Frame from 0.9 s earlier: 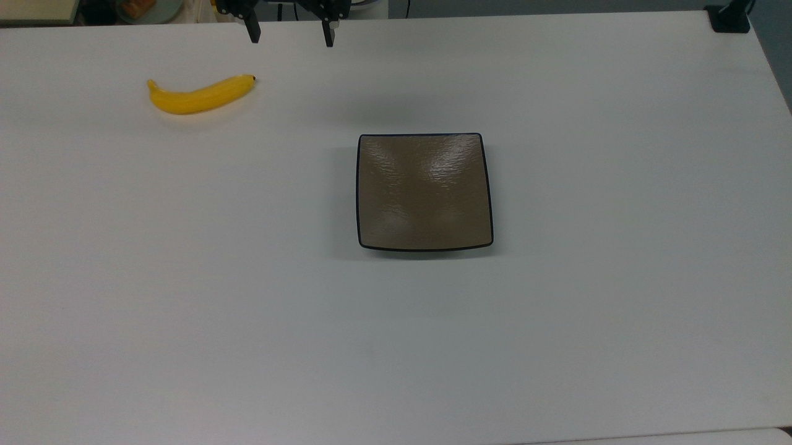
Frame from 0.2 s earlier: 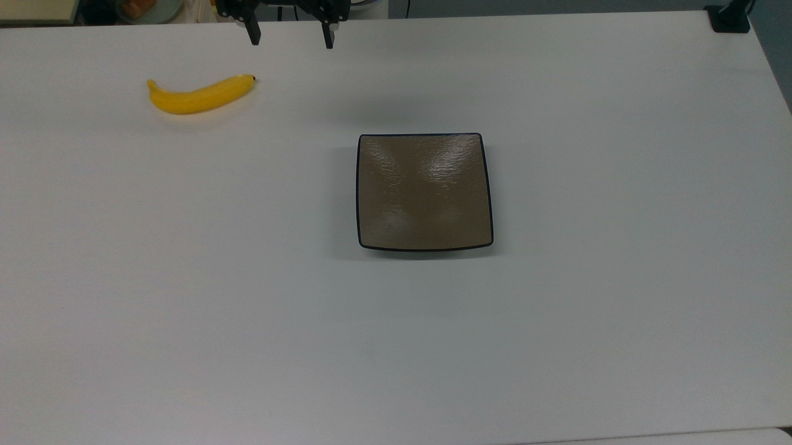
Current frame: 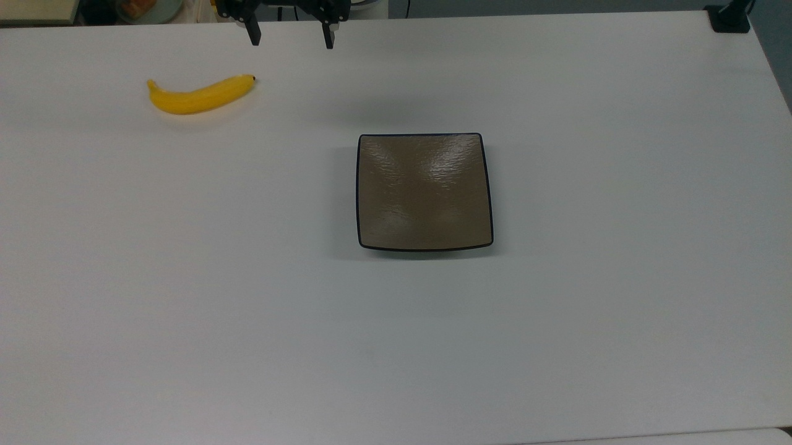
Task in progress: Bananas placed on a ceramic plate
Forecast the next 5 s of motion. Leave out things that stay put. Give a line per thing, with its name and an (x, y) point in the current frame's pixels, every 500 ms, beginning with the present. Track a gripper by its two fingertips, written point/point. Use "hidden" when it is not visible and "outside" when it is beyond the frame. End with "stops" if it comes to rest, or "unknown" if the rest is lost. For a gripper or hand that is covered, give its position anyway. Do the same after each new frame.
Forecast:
yellow banana: (202, 98) (202, 98) (202, 98) (202, 98) (202, 98) (202, 98) (202, 98) (200, 99) (190, 110) (170, 111) (166, 105)
gripper: (261, 41)/(328, 43) (231, 47)/(299, 36) (191, 48)/(257, 41) (173, 51)/(231, 49) (189, 65)/(241, 63) (193, 72)/(241, 75) (184, 84)/(228, 96) (192, 93)/(229, 105) (202, 98)/(218, 103) (188, 100)/(205, 106) (184, 85)/(206, 87)

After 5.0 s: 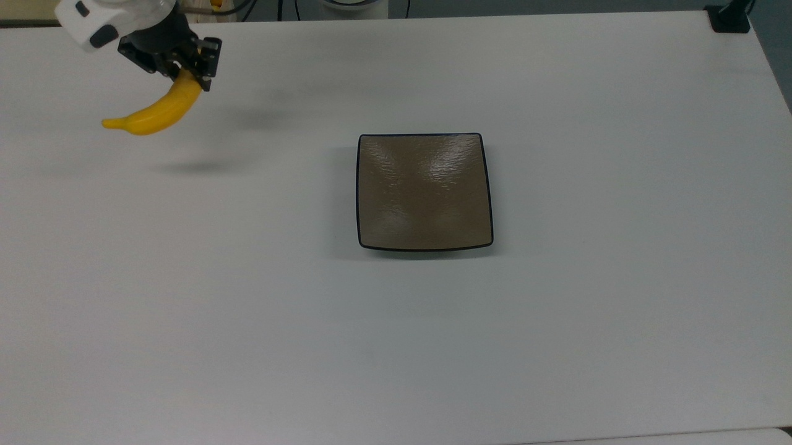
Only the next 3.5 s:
yellow banana: (166, 105) (240, 118) (335, 128) (399, 165) (426, 207) (427, 214) (429, 213) (429, 208)
gripper: (185, 85)/(207, 87) (250, 96)/(274, 94) (336, 106)/(359, 101) (395, 139)/(416, 133) (422, 182)/(442, 177) (424, 192)/(444, 187) (417, 192)/(452, 184) (399, 180)/(454, 170)

